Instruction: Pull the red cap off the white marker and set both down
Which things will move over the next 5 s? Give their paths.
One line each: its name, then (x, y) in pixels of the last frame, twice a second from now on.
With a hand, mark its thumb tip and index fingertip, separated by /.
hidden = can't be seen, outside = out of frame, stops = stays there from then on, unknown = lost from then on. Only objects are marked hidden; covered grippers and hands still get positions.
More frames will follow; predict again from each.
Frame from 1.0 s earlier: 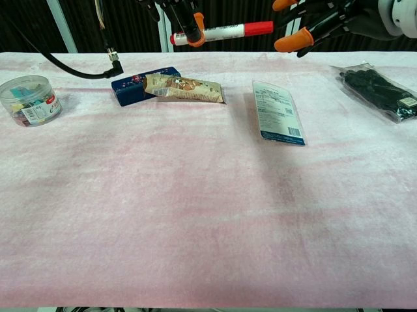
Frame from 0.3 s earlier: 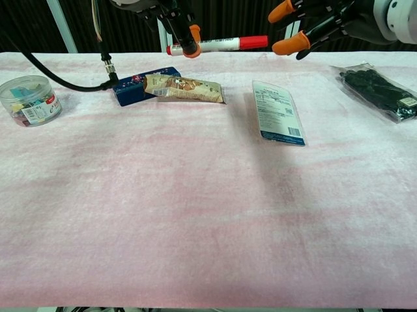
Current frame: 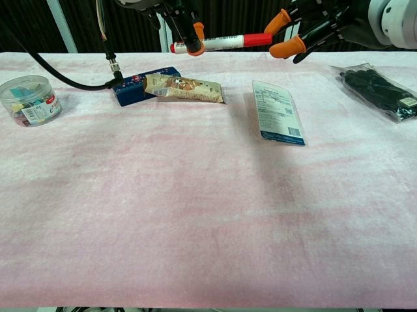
white marker: (213, 44) (209, 47) (214, 51) (217, 54) (220, 51) (219, 50) (220, 53) (222, 54) (222, 54) (215, 53) (180, 57)
red marker cap: (258, 40) (253, 44) (257, 48) (261, 50) (263, 48) (263, 46) (263, 47) (266, 49) (270, 47) (283, 45) (324, 47)
left robot hand: (197, 52)/(200, 40) (194, 55)/(196, 44) (198, 59)/(201, 47) (202, 61)/(204, 50) (204, 60)/(206, 47) (203, 58)/(206, 46) (204, 62)/(207, 49) (207, 63)/(209, 51) (207, 62)/(209, 50) (199, 61)/(202, 50) (163, 64)/(166, 52)
right robot hand: (270, 51)/(266, 34) (261, 51)/(257, 37) (258, 51)/(257, 40) (261, 50)/(259, 40) (263, 52)/(262, 42) (263, 51)/(263, 42) (263, 52)/(264, 42) (266, 54)/(267, 44) (270, 52)/(271, 42) (283, 49)/(284, 40) (324, 51)/(324, 42)

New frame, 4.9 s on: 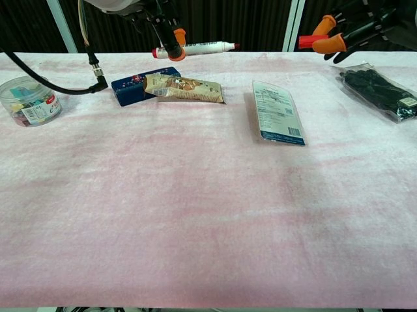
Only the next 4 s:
white marker: (195, 49) (121, 86) (129, 118) (136, 143) (146, 146) (152, 143) stops
red marker cap: (313, 42) (367, 70) (340, 112) (324, 131) (319, 134) (316, 156) (313, 169) stops
left robot hand: (179, 57)/(181, 45) (99, 92)/(106, 79) (109, 125)/(115, 113) (115, 142)/(123, 127) (115, 129)/(128, 91) (93, 100)/(110, 42) (56, 78)/(77, 9) outside outside
right robot hand: (313, 45)/(313, 36) (367, 75)/(367, 66) (340, 118)/(340, 108) (324, 136)/(324, 127) (319, 139)/(319, 131) (310, 162)/(308, 137) (343, 154)/(344, 101) outside outside

